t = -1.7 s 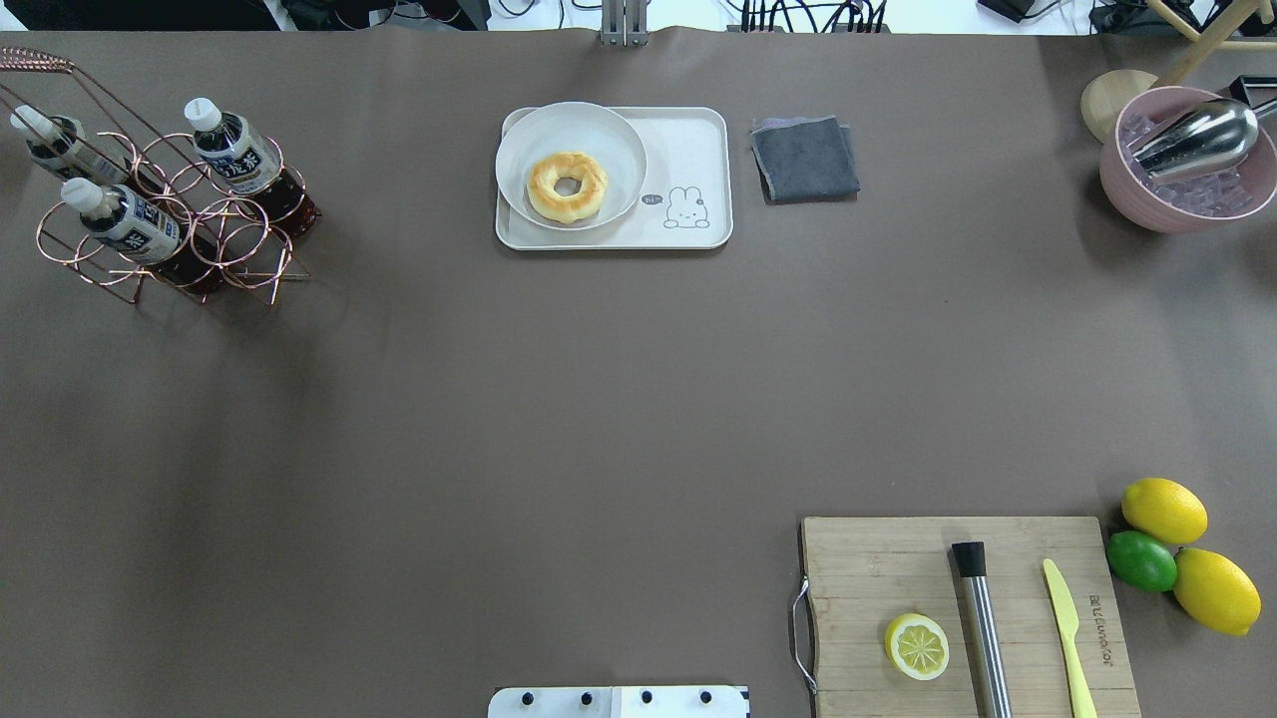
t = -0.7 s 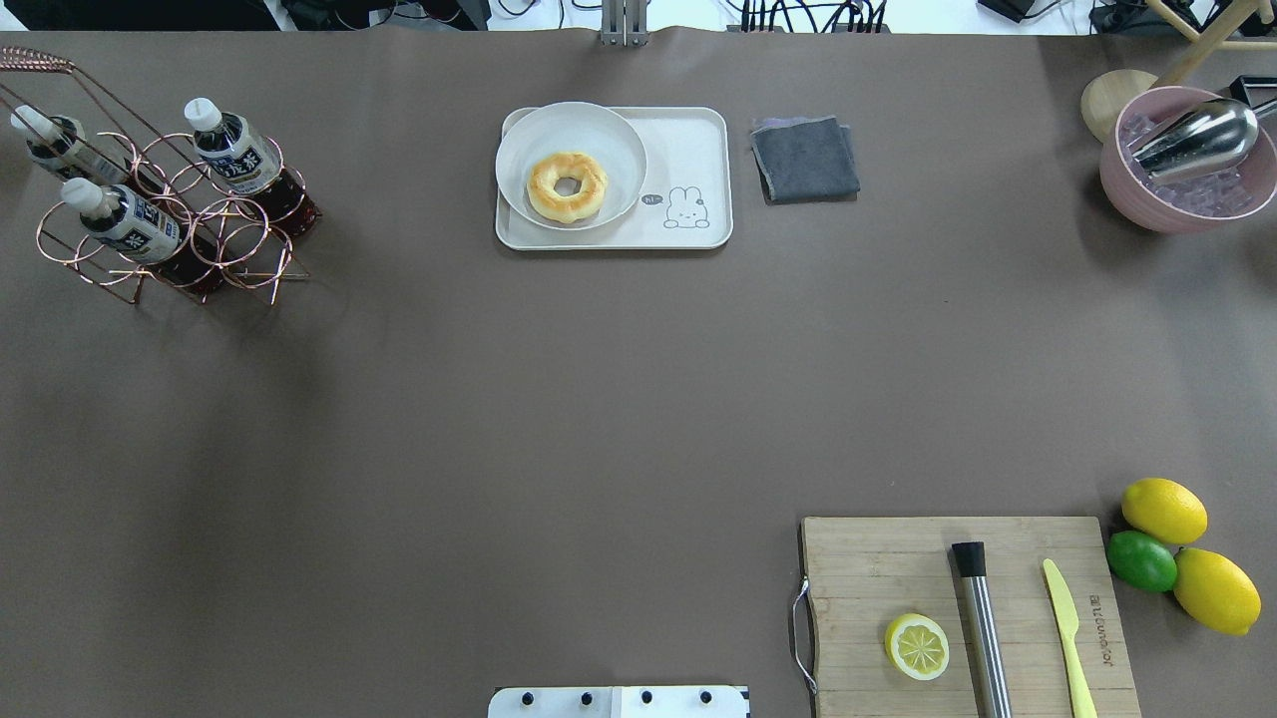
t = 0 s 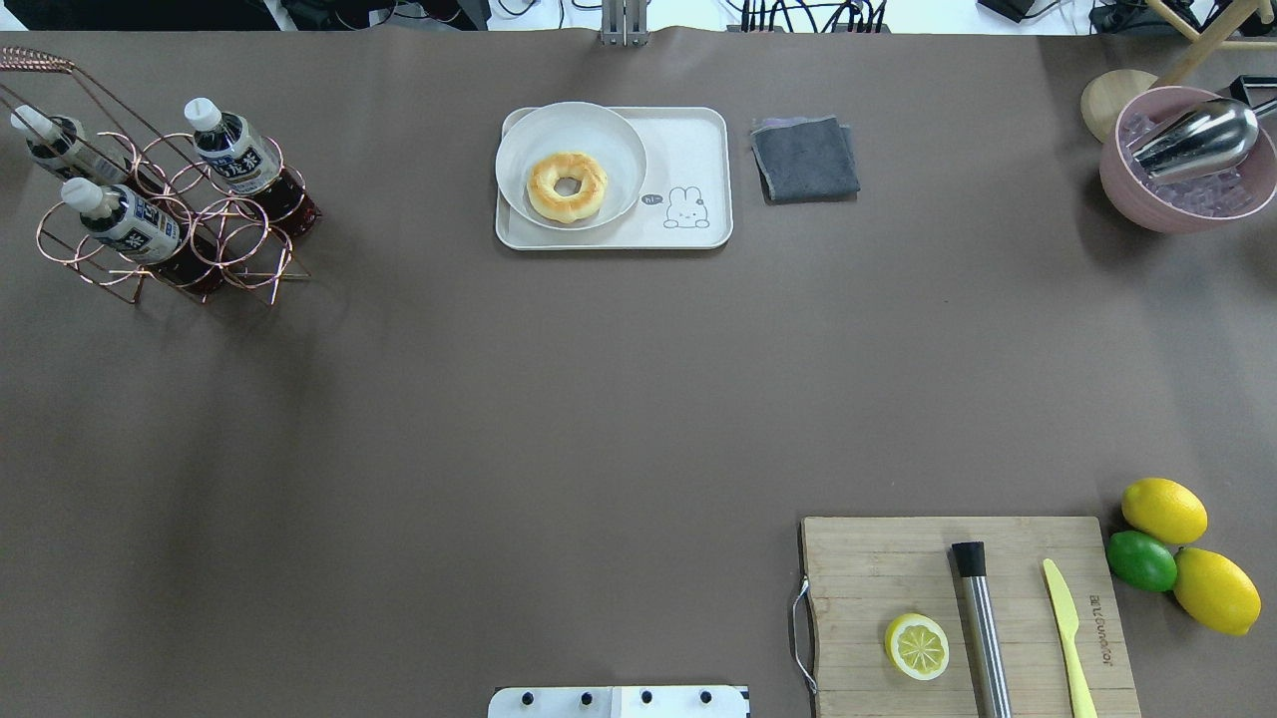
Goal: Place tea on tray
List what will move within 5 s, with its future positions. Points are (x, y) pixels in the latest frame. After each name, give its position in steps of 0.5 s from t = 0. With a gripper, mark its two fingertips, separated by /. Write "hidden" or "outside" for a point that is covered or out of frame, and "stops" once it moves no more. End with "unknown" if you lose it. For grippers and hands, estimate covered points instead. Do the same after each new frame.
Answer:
robot's left gripper: outside outside outside outside outside outside outside outside outside/(37, 217) (20, 190)/(105, 198) (42, 184)/(120, 192)

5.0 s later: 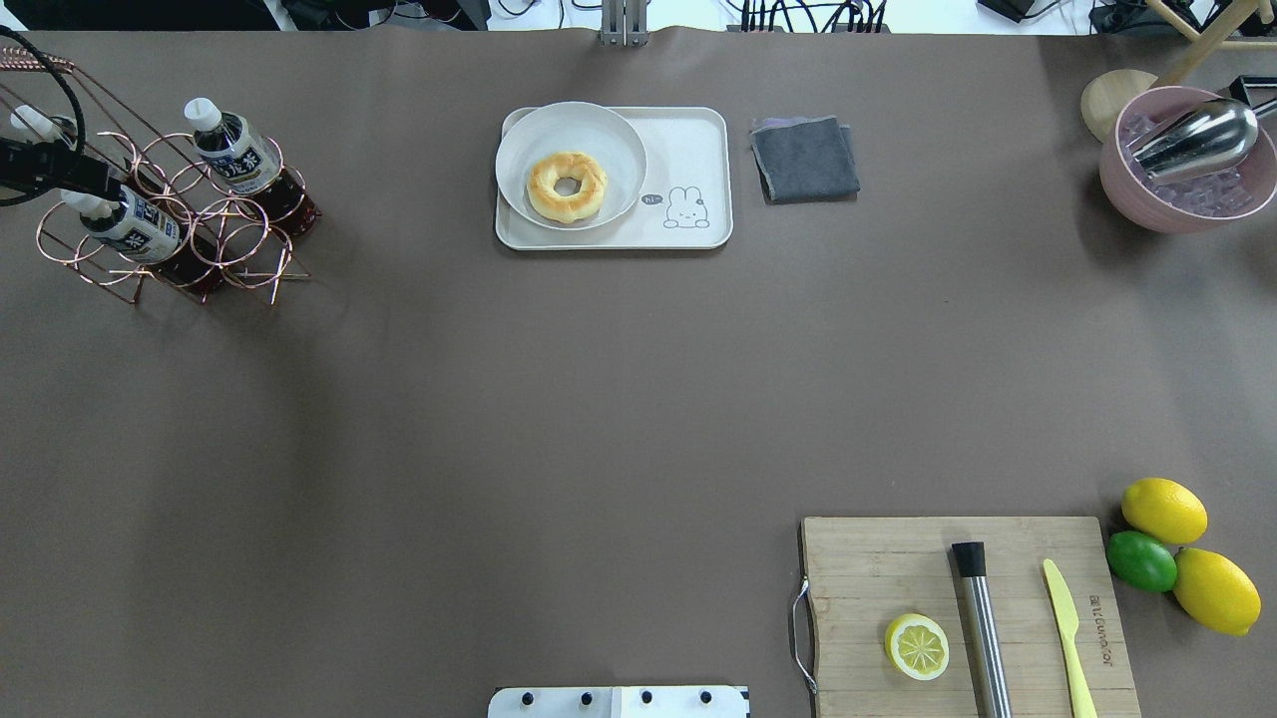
dark tea bottle with white cap: (148, 237) (148, 237) (148, 237) (147, 236) (142, 228) (115, 200) (78, 165) (63, 184) (130, 258) (226, 322) (357, 328)
robot's left gripper: (42, 184)/(119, 192) (63, 195)/(131, 203) (67, 200)/(132, 208) (90, 206)/(118, 209) (86, 198)/(114, 201) (39, 156)/(69, 160) outside/(17, 114) outside (7, 204)/(40, 208) (136, 286)/(168, 288) (281, 264)/(319, 266)

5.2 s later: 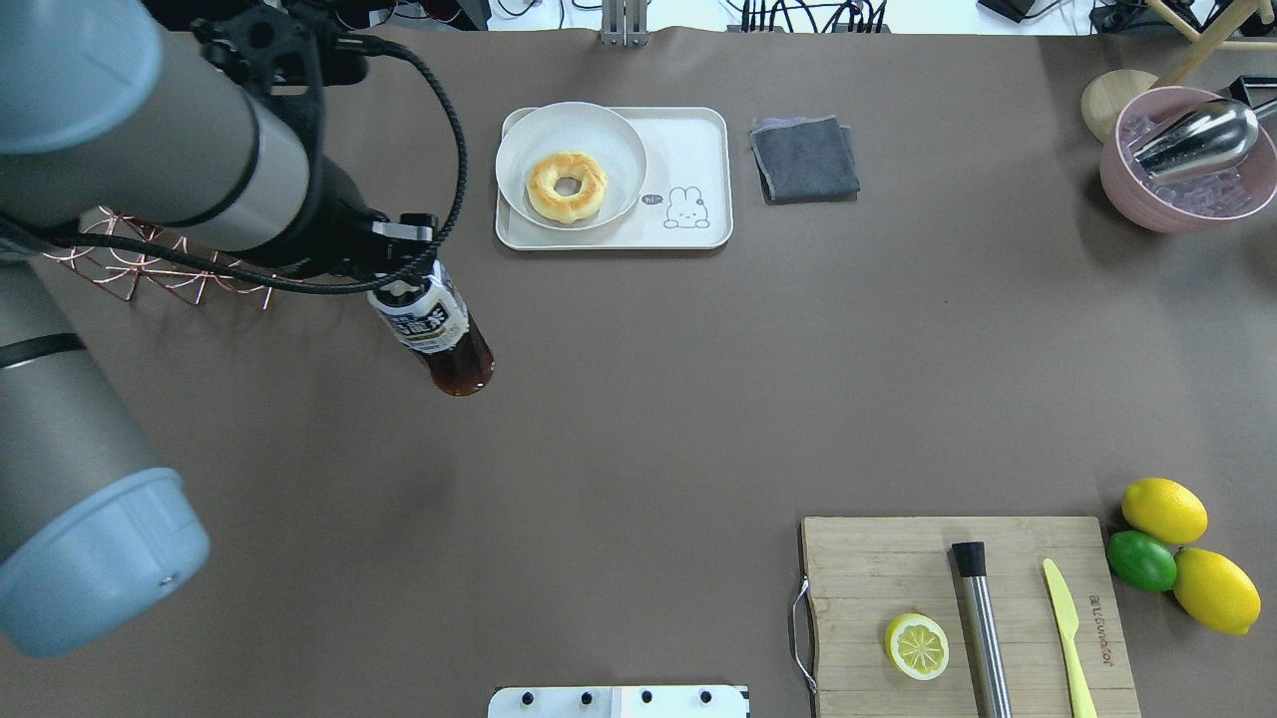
dark tea bottle with white cap: (433, 325) (521, 339) (577, 349) (606, 362) (606, 374) stops
robot's left gripper: (373, 272)/(411, 273) (484, 291)/(520, 292) (558, 302)/(592, 303) (590, 320)/(623, 322) (587, 339)/(619, 342) (589, 342)/(621, 344) (590, 350)/(622, 352) (566, 348)/(639, 354) (556, 333)/(647, 340) (494, 253)/(588, 262) (375, 201)/(465, 217)

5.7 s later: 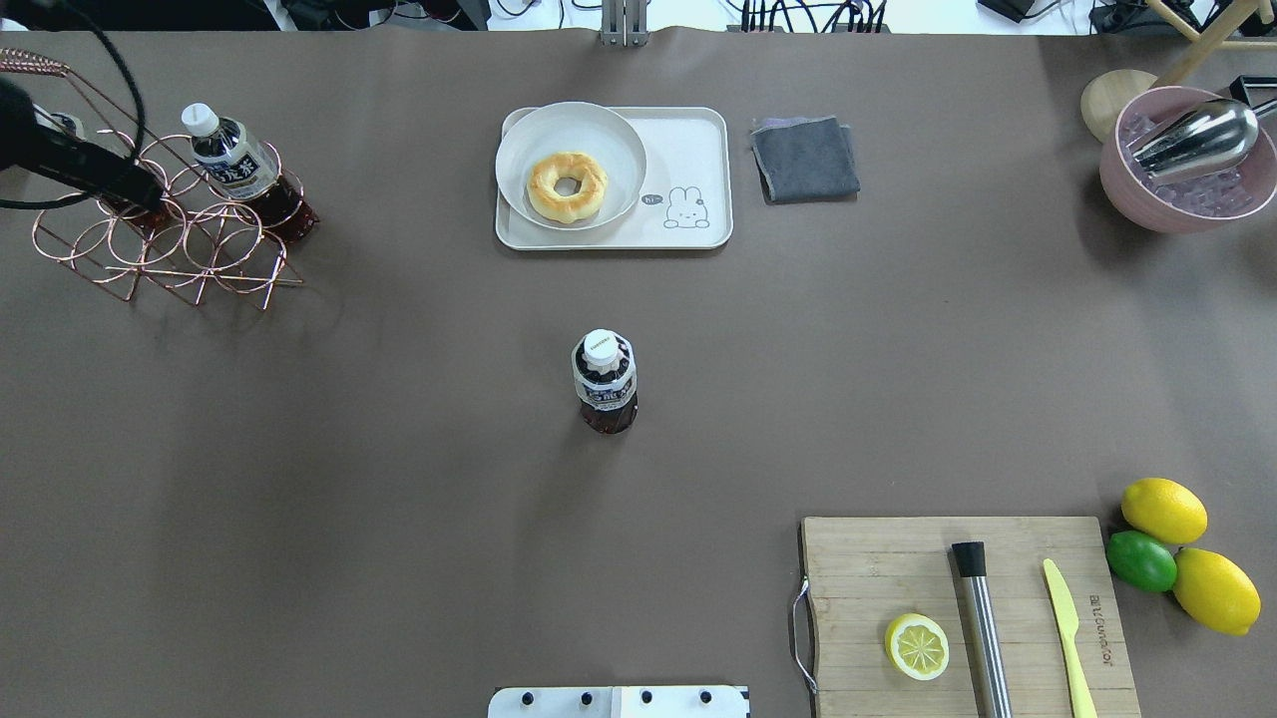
robot's left gripper: (65, 170)/(153, 200) outside outside outside outside outside outside outside stops
robot's right gripper: outside outside (1124, 198)/(1202, 191) (847, 219)/(937, 219) (689, 261)/(785, 263) (600, 315)/(697, 317) (565, 338)/(661, 338) (565, 351)/(655, 349) (581, 348)/(638, 346) (575, 344)/(628, 342) (570, 343)/(622, 341)

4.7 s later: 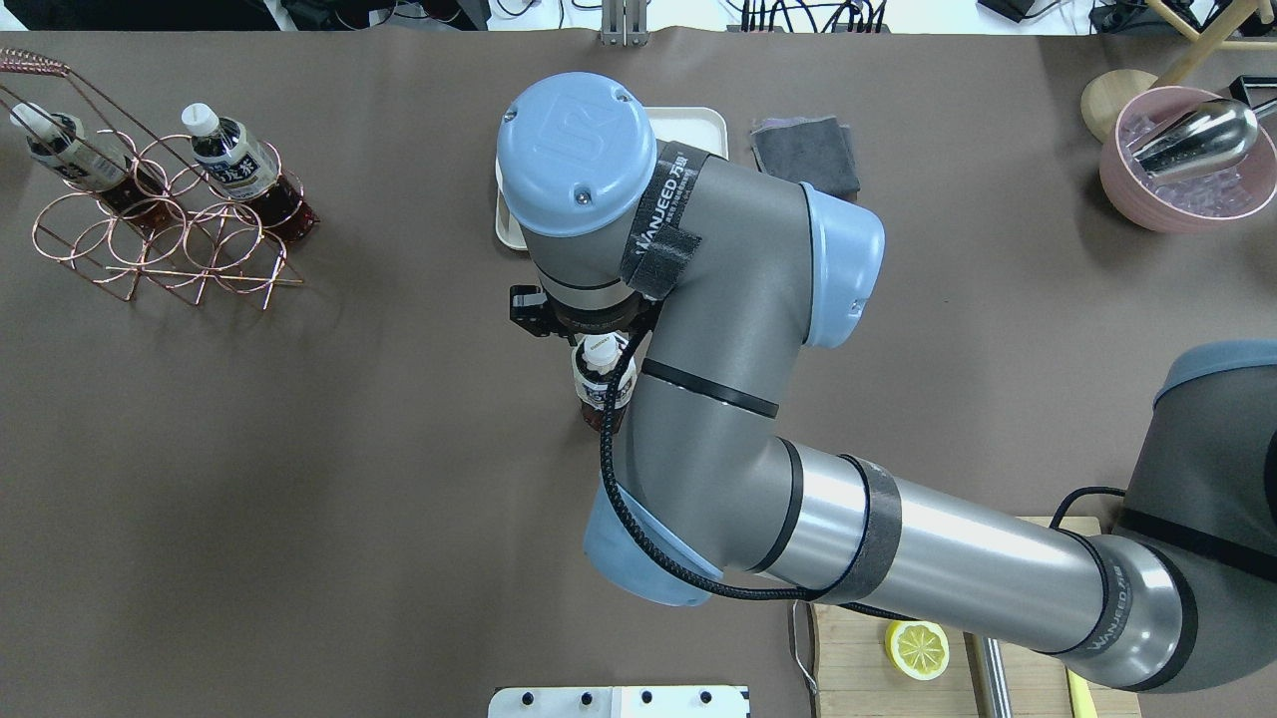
dark tea bottle with white cap: (607, 381) (607, 381) (611, 368) (635, 269) (664, 173) (707, 100) (710, 100) (695, 116) (696, 122) stops
robot's right gripper: (571, 342)/(624, 340) (573, 346)/(620, 344) (584, 340)/(617, 339) (601, 238)/(636, 240) (649, 92)/(683, 93) (696, 31)/(727, 32) (694, 38)/(723, 38) (675, 63)/(703, 62) (675, 71)/(704, 69) (673, 77)/(702, 75) (647, 65)/(720, 60)

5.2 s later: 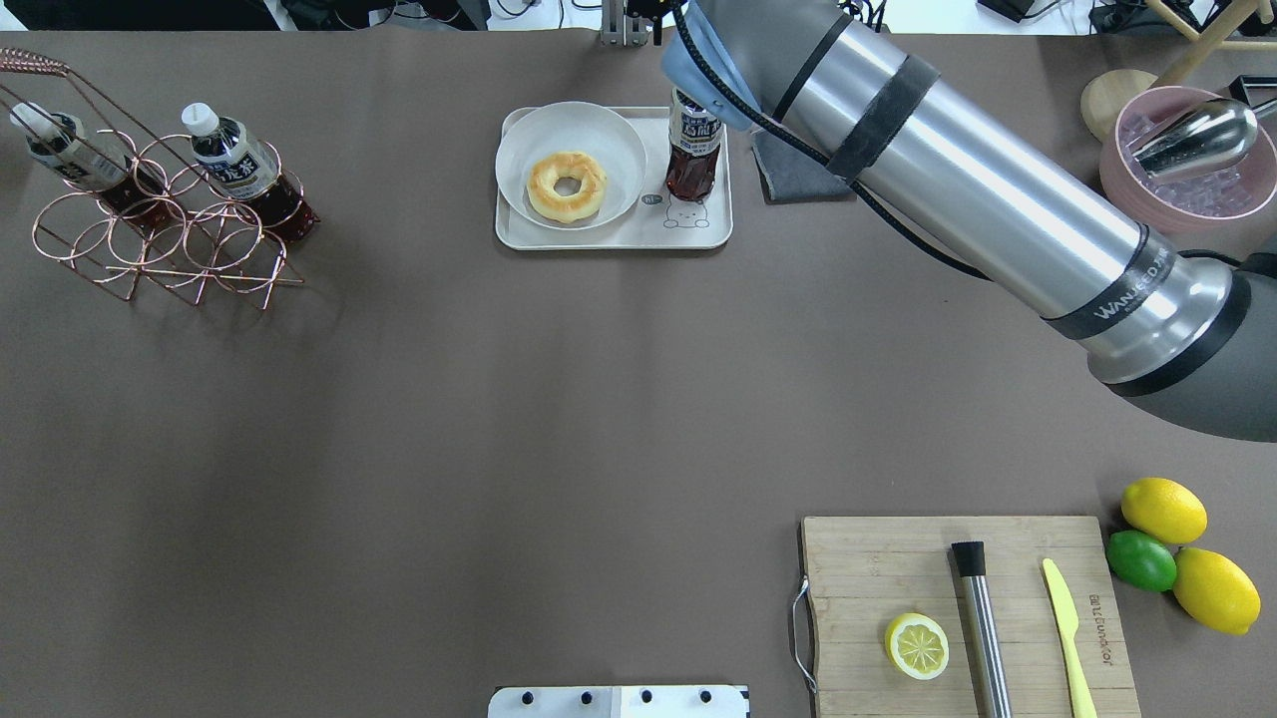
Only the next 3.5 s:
robot's right gripper: (654, 44)/(739, 41) (850, 101)/(945, 92) (1205, 178)/outside outside outside outside outside outside

